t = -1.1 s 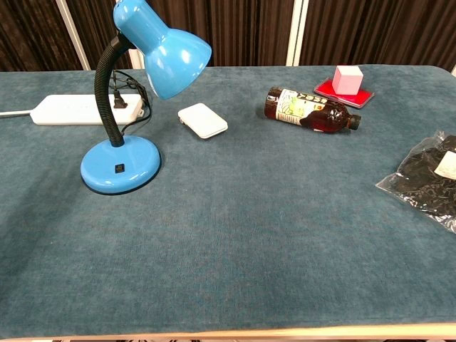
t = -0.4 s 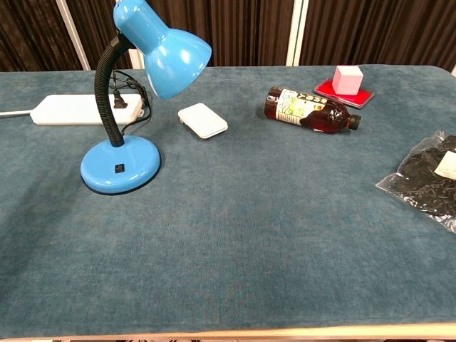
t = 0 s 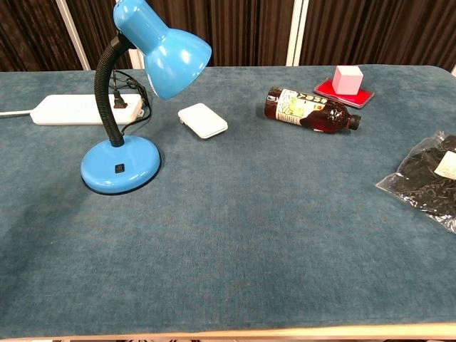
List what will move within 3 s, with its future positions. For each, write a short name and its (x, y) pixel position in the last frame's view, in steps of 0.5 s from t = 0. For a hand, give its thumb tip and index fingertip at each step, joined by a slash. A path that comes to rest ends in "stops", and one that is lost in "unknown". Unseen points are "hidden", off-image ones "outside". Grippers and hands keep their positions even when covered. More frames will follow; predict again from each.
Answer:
left robot hand: outside outside (74, 200)/(109, 160) (86, 206)/(120, 170) (87, 210)/(121, 167) (92, 181)/(122, 121) outside

